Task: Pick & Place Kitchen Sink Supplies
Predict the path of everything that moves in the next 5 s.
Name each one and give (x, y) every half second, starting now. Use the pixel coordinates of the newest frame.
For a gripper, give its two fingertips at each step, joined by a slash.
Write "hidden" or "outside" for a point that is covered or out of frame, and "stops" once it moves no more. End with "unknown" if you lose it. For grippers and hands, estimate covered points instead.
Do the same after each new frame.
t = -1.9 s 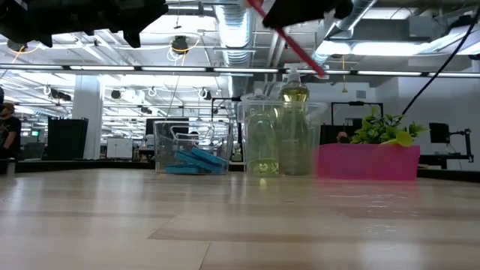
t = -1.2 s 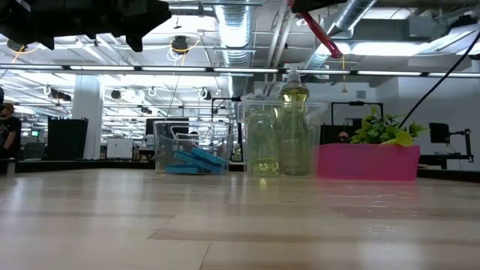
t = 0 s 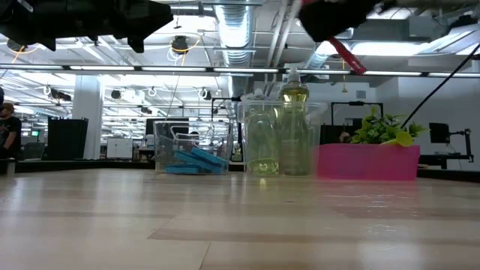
red plastic spoon: (334, 39) (359, 63) (358, 73) (358, 82) (358, 90) (358, 90) (358, 90) (358, 90) (358, 90) (358, 90) (375, 123)
right gripper: (316, 33)/(323, 29) (341, 52)/(348, 49) (342, 63)/(349, 59) (342, 73)/(349, 69) (343, 81)/(349, 77) (343, 81)/(349, 77) (343, 81)/(349, 77) (343, 81)/(349, 77) (343, 81)/(349, 77) (343, 81)/(349, 77) (334, 86)/(358, 74)

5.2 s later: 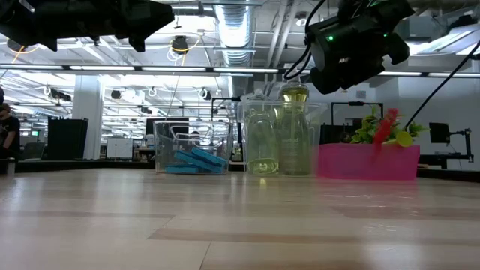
red plastic spoon: (382, 136) (348, 154) stops
left gripper: (174, 19)/(172, 9) (174, 19)/(172, 9) (174, 19)/(172, 9) (174, 19)/(172, 9) (174, 19)/(172, 9) (174, 19)/(172, 8) (171, 15)/(169, 6) (169, 12)/(166, 3) (143, 12)/(142, 3) (129, 19)/(124, 7) (133, 40)/(127, 29)
right gripper: (330, 88)/(361, 72) (329, 89)/(363, 71) (327, 87)/(362, 71) (317, 70)/(349, 56) (313, 49)/(318, 42) (273, 50)/(277, 46) (262, 62)/(266, 59) (251, 73)/(254, 71) (249, 75)/(253, 73) (263, 23)/(266, 19) outside

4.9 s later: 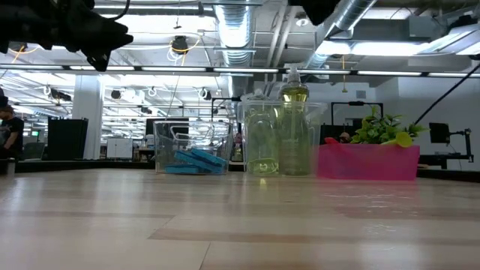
left gripper: (133, 40)/(127, 29) (133, 40)/(127, 29) (134, 41)/(129, 32) (143, 40)/(137, 31) (144, 57)/(142, 47) (147, 66)/(145, 57) stops
right gripper: outside (360, 22)/(363, 15) (413, 19)/(416, 12) (409, 36)/(411, 19) (399, 33)/(401, 28) (369, 83)/(370, 79) stops

